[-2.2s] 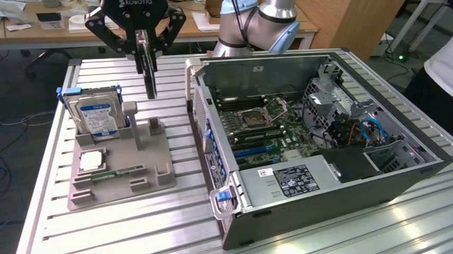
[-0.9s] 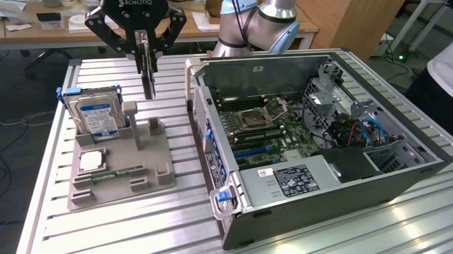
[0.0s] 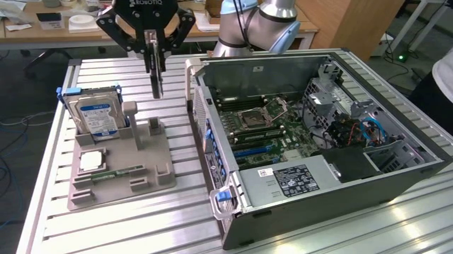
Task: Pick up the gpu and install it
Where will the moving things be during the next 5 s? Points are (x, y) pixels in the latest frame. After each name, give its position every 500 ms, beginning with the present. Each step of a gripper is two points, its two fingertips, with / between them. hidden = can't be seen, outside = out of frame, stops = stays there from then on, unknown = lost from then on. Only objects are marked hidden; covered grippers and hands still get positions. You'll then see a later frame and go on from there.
green graphics card with black fan: (154, 66) (161, 65) (169, 65) (180, 64) (190, 63) (203, 62) (215, 61) (227, 61) (238, 61) (250, 61) (259, 60)
gripper: (162, 69)/(151, 70) (167, 69)/(157, 69) (174, 68)/(164, 69) (183, 68)/(173, 68) (195, 67)/(185, 68) (208, 66)/(198, 67) (218, 66)/(208, 66) (228, 65)/(219, 66) (238, 65)/(229, 66) (249, 64)/(240, 65) (259, 64)/(250, 65)

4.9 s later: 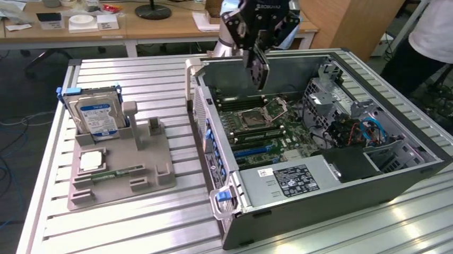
green graphics card with black fan: (258, 60) (266, 60) (273, 59) (278, 59) (284, 59) (289, 59) stops
gripper: (257, 64)/(248, 65) (265, 64)/(257, 64) (273, 63)/(265, 64) (281, 63)/(273, 63) (289, 62)/(282, 63) stops

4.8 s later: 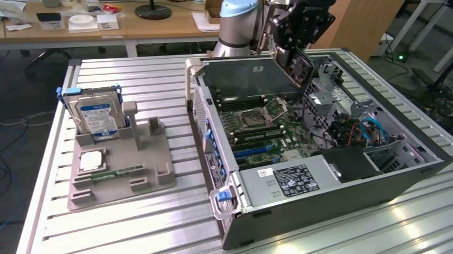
green graphics card with black fan: (290, 59) (289, 58) (288, 58) (287, 57) (285, 57) (284, 56) stops

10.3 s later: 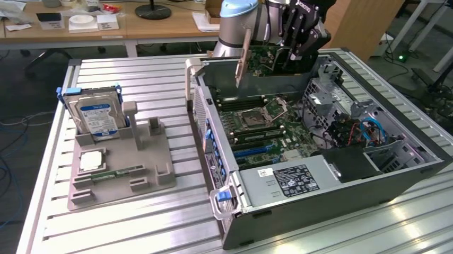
green graphics card with black fan: (278, 60) (278, 60) (278, 60) (278, 61) (278, 64) (277, 66) (275, 69) (273, 73) (270, 78) (269, 81) (269, 85)
gripper: (283, 64)/(287, 69) (283, 64)/(287, 69) (283, 64)/(287, 69) (282, 64)/(286, 69) (283, 66)/(287, 71) (283, 68)/(287, 74) (280, 72)/(284, 77) (280, 75)/(283, 81) (275, 79)/(278, 85) (274, 83)/(278, 88) (276, 87)/(280, 93)

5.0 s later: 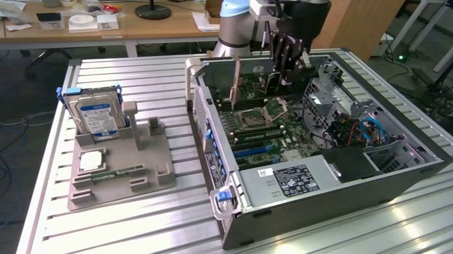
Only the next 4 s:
green graphics card with black fan: (269, 85) (268, 90) (266, 94) (264, 97) (263, 102) (261, 106) (260, 110) (259, 114) (259, 119)
gripper: (276, 87)/(280, 93) (277, 91)/(280, 97) (274, 95)/(277, 100) (271, 98)/(275, 104) (271, 103)/(274, 108) (269, 106)/(272, 112) (268, 111)/(272, 117) (266, 114)/(269, 120) (267, 120)/(270, 126)

